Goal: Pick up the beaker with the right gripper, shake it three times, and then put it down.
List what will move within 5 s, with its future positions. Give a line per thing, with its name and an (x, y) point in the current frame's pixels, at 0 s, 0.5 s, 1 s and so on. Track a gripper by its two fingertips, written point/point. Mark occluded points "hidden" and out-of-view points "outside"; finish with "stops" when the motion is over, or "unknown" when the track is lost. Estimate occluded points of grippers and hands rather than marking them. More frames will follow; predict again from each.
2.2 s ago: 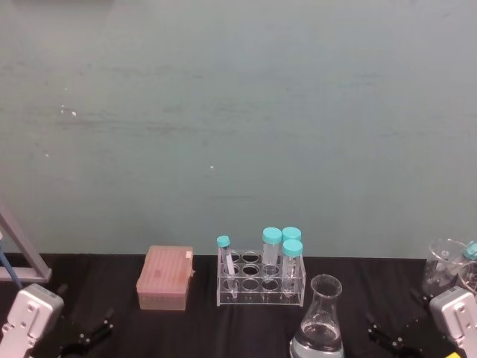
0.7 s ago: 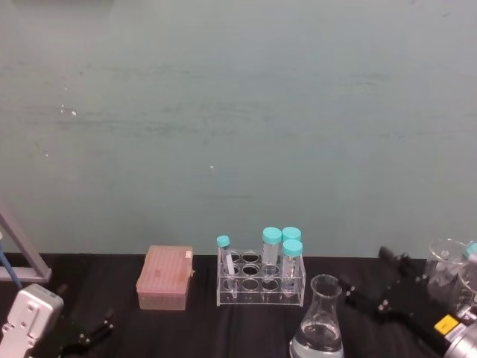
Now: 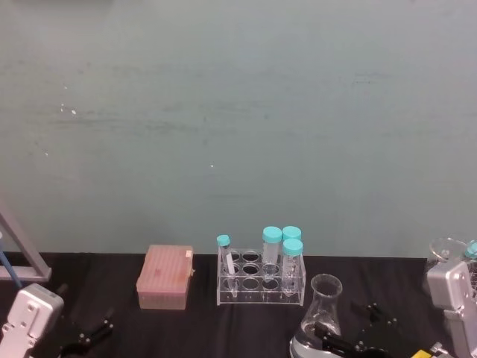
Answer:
glass conical flask with liquid: (319, 327) (319, 327) (319, 327) (319, 327) (319, 327) (317, 328) (317, 328) (317, 328) (315, 318) (311, 310) (312, 304)
robot's right gripper: (317, 330)/(352, 306) (309, 319)/(344, 299) (297, 306)/(333, 287) (296, 306)/(332, 287) (298, 304)/(329, 288) (306, 300)/(322, 291) (306, 300)/(322, 291) (306, 300)/(322, 291) (305, 293)/(322, 284) (305, 274)/(321, 268) (327, 260)/(335, 270)

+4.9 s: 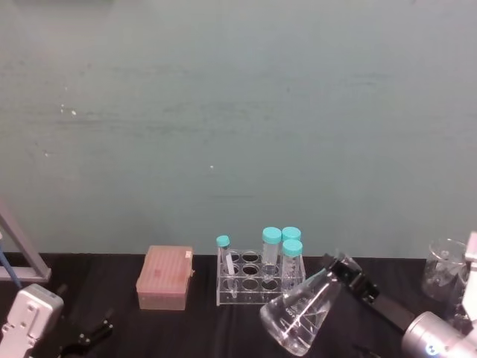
glass conical flask with liquid: (306, 307) (333, 290) (359, 274) (376, 265) (354, 287) (339, 303) (332, 308) (327, 310) (323, 306) (319, 303) (318, 299)
robot's right gripper: (323, 261)/(332, 271) (330, 262)/(339, 272) (335, 253)/(352, 237) (348, 253)/(361, 234) (341, 254)/(356, 237) (320, 273)/(336, 263) (315, 279)/(331, 268) (315, 278)/(331, 268) (315, 278)/(331, 268) (322, 259)/(336, 258) (335, 252)/(344, 262)

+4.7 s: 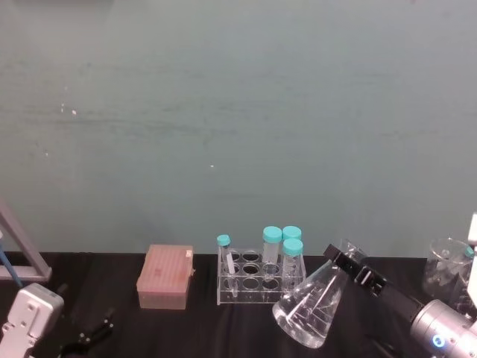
glass conical flask with liquid: (317, 299) (318, 298) (350, 273) (374, 254) (365, 266) (336, 298) (332, 310) (332, 310) (327, 309) (318, 300) (326, 297)
robot's right gripper: (328, 253)/(339, 258) (338, 253)/(346, 263) (328, 250)/(345, 235) (342, 252)/(353, 232) (335, 258)/(347, 238) (321, 265)/(337, 254) (318, 278)/(334, 267) (317, 278)/(334, 267) (318, 278)/(334, 267) (334, 249)/(343, 256) (336, 254)/(347, 261)

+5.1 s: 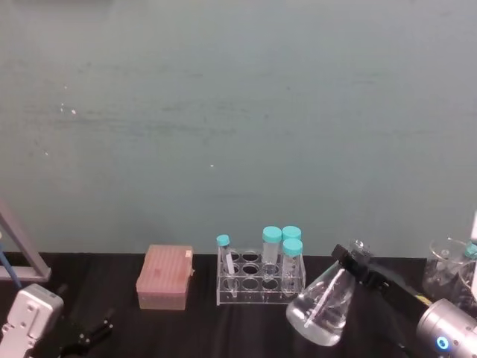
glass conical flask with liquid: (328, 298) (374, 254) (376, 248) (344, 292) (339, 299) (334, 305) (332, 309) (332, 312) (328, 316) (321, 323) (319, 325)
robot's right gripper: (337, 252)/(351, 254) (342, 250)/(353, 230) (341, 251)/(350, 231) (323, 264)/(337, 248) (316, 275)/(331, 263) (316, 275)/(331, 263) (316, 275)/(331, 263) (316, 281)/(331, 269) (312, 286)/(327, 274) (305, 296)/(320, 284) (305, 296)/(319, 284)

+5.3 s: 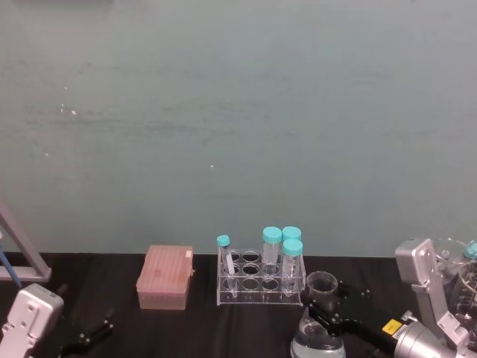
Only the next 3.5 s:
robot's right gripper: (305, 297)/(319, 285) (303, 296)/(317, 285) (303, 297)/(317, 285) (301, 298)/(319, 284) (295, 304)/(326, 279) (296, 301)/(328, 276) (308, 273)/(343, 251) (354, 254)/(397, 239)

